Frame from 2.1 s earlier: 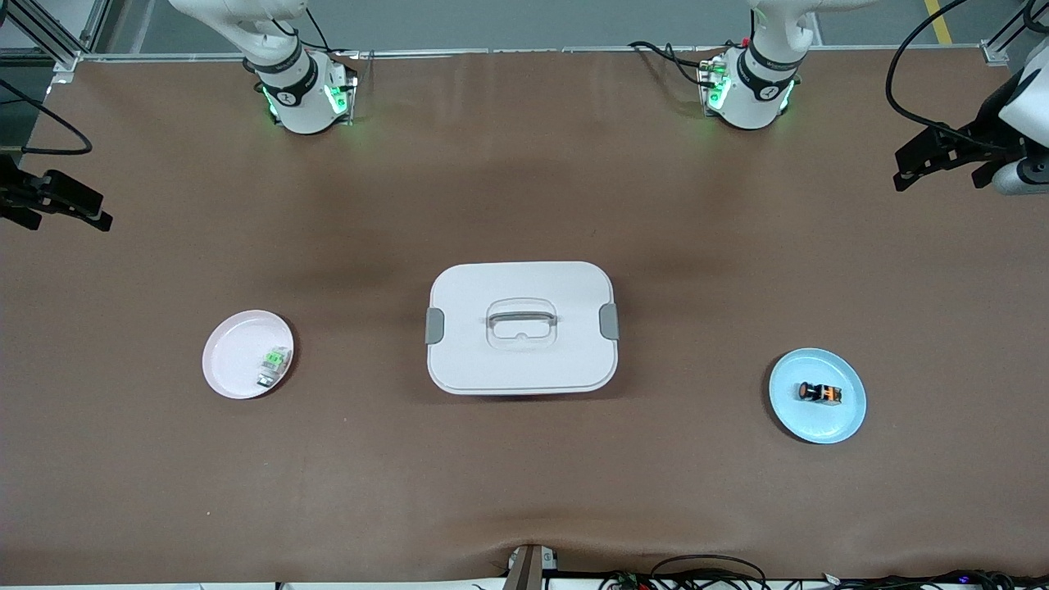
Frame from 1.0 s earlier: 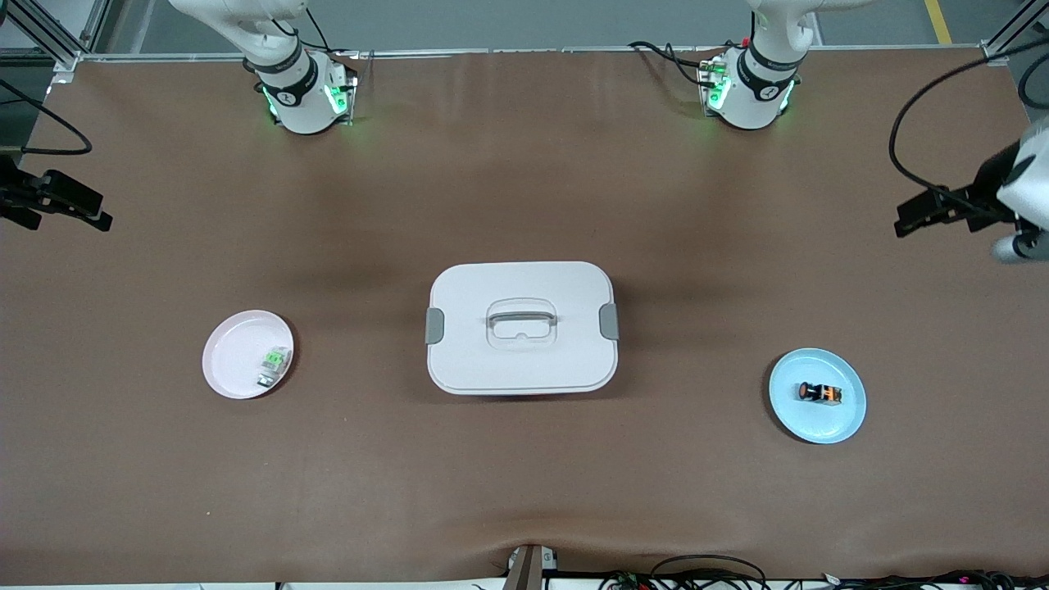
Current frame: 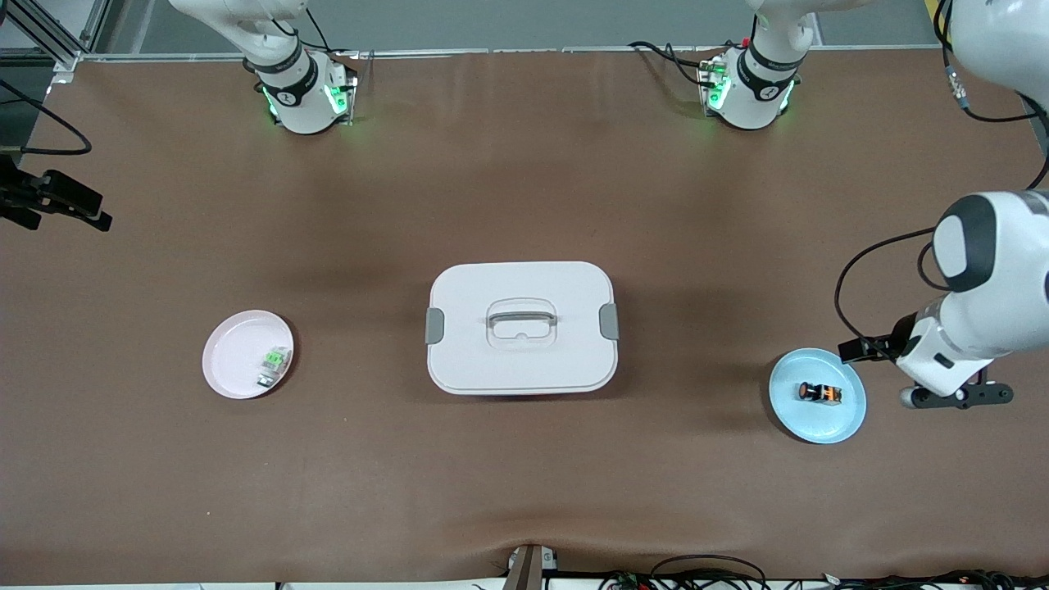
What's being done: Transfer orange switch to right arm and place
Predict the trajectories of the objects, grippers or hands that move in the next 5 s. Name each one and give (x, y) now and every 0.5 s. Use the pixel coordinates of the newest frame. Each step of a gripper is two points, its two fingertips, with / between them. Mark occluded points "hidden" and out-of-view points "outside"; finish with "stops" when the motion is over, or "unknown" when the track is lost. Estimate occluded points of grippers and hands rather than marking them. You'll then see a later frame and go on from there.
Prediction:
orange and black switch: (819, 393) (819, 393) (819, 393) (819, 393) (819, 393) (819, 393) (819, 393) (817, 394) (807, 399) (763, 392) (704, 357)
robot's left gripper: (846, 357)/(901, 353) (833, 388)/(885, 386) (821, 396)/(870, 394) (811, 395)/(859, 396) (806, 391)/(853, 396) (802, 390)/(848, 399) (800, 391)/(840, 399) (800, 393)/(834, 400) (791, 404)/(826, 413) (745, 397)/(778, 405) (693, 365)/(728, 362)

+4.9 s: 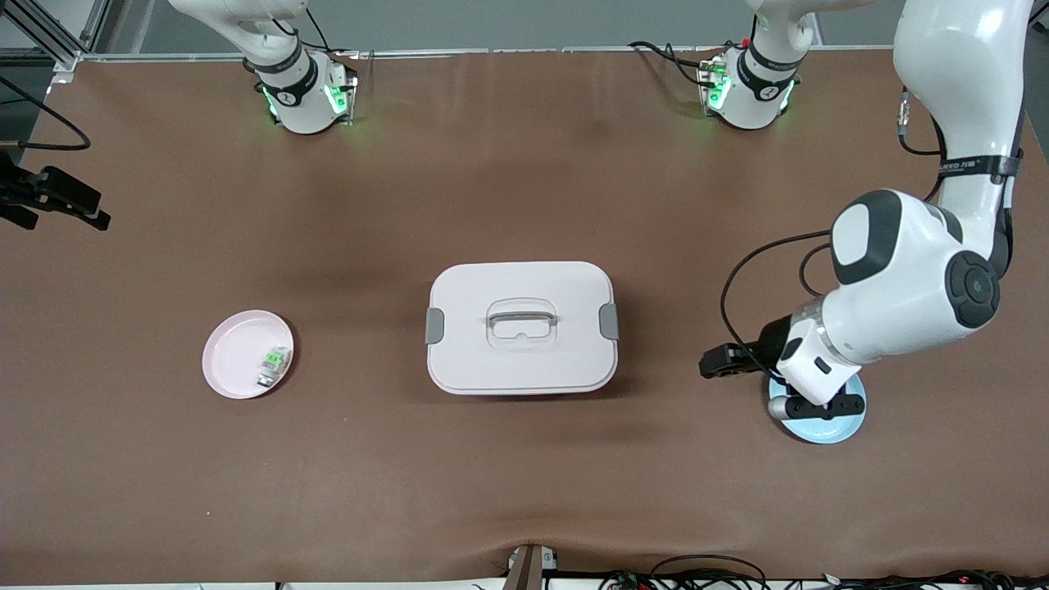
orange and black switch: (718, 364) (652, 331) (605, 291) (563, 253) (524, 216) (509, 210) (501, 208) (492, 209) (489, 213) stops
robot's left gripper: (705, 371)/(739, 370) (639, 343)/(672, 332) (578, 305)/(605, 278) (554, 272)/(574, 237) (513, 237)/(532, 201) (499, 225)/(519, 189) (489, 220)/(510, 185) (482, 224)/(503, 189) (479, 233)/(499, 198) stops
robot's right gripper: (37, 223)/(105, 224) (31, 224)/(98, 225) (26, 227)/(94, 228) (56, 245)/(119, 246) (128, 253)/(173, 247) (194, 246)/(229, 239) (255, 216)/(281, 207) (335, 191)/(359, 184) (395, 181)/(421, 173) (447, 199)/(475, 193) (459, 201)/(485, 197)

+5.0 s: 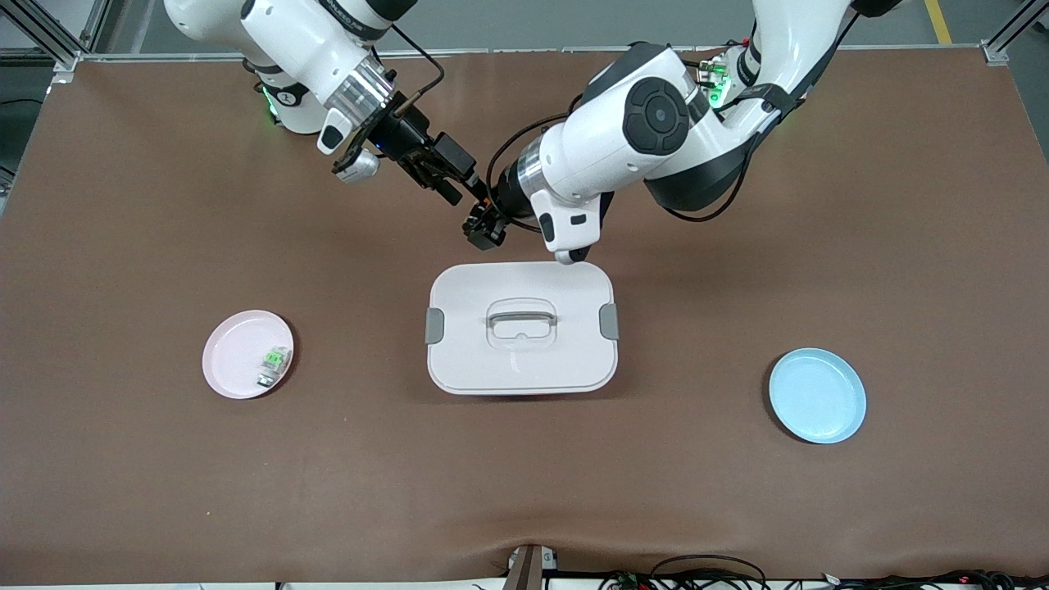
orange and black switch: (482, 213) (477, 211) (477, 212) (477, 214) (472, 219) (464, 226) (391, 257) (285, 287) (260, 305) (241, 324) (237, 335)
robot's left gripper: (470, 233)/(490, 198) (465, 229)/(485, 194) (466, 230)/(486, 195) (467, 231)/(486, 196) (468, 236)/(494, 189) (525, 264)/(549, 216) (617, 309)/(650, 265) (745, 340)/(785, 302) (814, 327)/(867, 301) (868, 307)/(929, 286) (876, 267)/(947, 252)
robot's right gripper: (460, 201)/(486, 197) (469, 207)/(496, 203) (485, 210)/(505, 208) (490, 211)/(503, 210) (491, 210)/(504, 209) (473, 221)/(489, 215) (387, 253)/(405, 245) (277, 289)/(295, 275) (225, 315)/(237, 297) (216, 339)/(225, 320) (223, 350)/(231, 333)

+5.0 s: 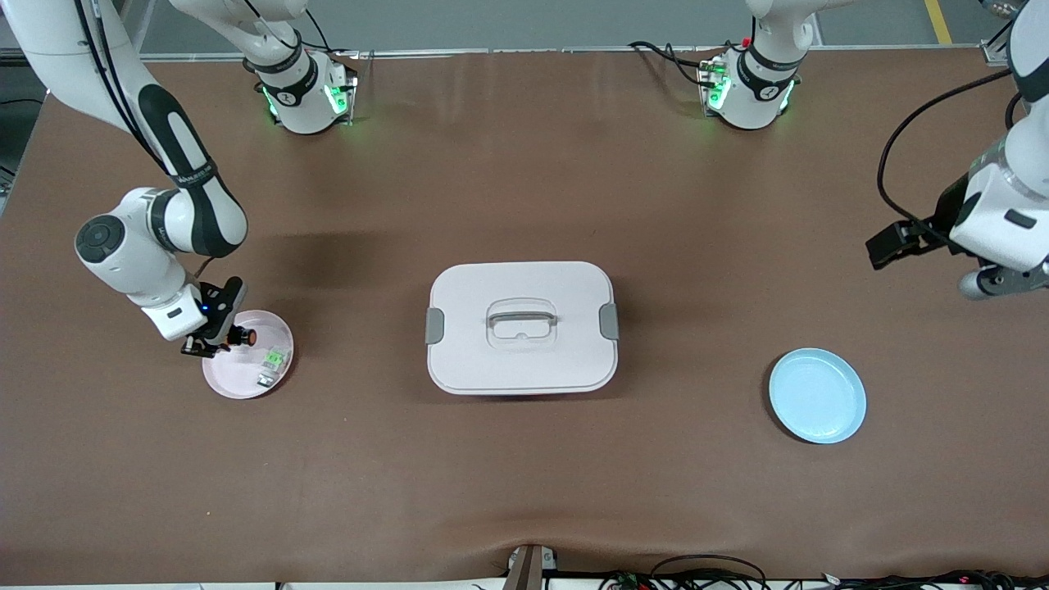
robot's left gripper: (877, 262)/(947, 248) (882, 218)/(952, 207) (886, 209)/(957, 200) (881, 208)/(952, 202) (871, 206)/(940, 201) (881, 195)/(951, 190) (882, 192)/(952, 187) (883, 184)/(953, 179) (884, 184)/(954, 179) (882, 185)/(953, 180) (877, 188)/(946, 183)
robot's right gripper: (224, 350)/(232, 333) (228, 355)/(236, 337) (226, 358)/(234, 341) (230, 358)/(237, 340) (231, 360)/(239, 342) (225, 372)/(242, 333) (218, 374)/(234, 332) (196, 372)/(221, 331) (176, 353)/(213, 317) (152, 312)/(201, 289) (120, 282)/(176, 271)

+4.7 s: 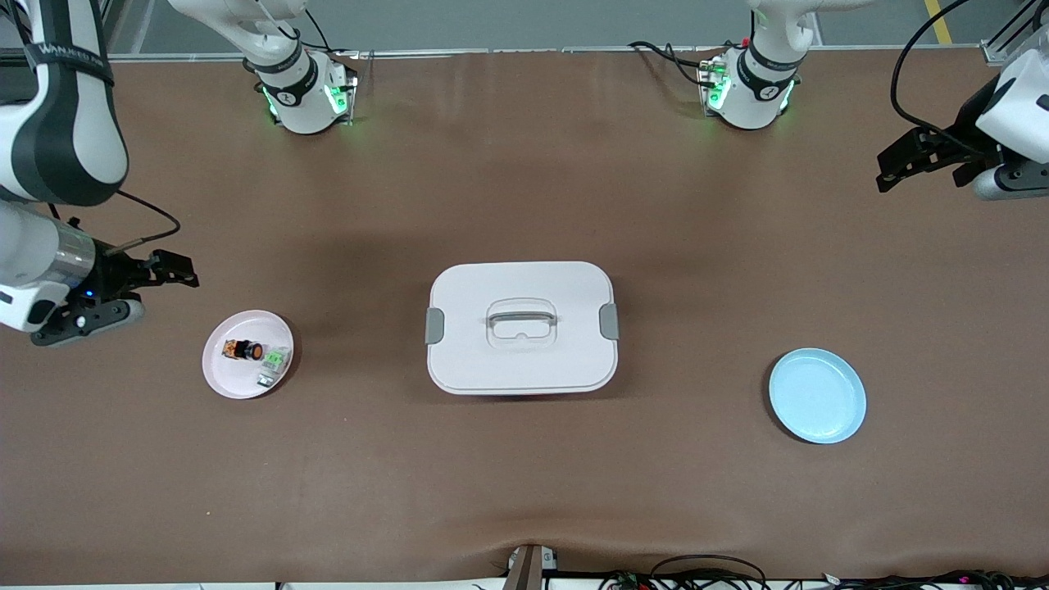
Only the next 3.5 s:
robot's right gripper: (140, 300)/(193, 281) (106, 271)/(163, 267) (52, 262)/(111, 268) (30, 259)/(92, 267) (24, 244)/(86, 253) (32, 234)/(93, 241) (48, 235)/(111, 239) (26, 230)/(94, 235)

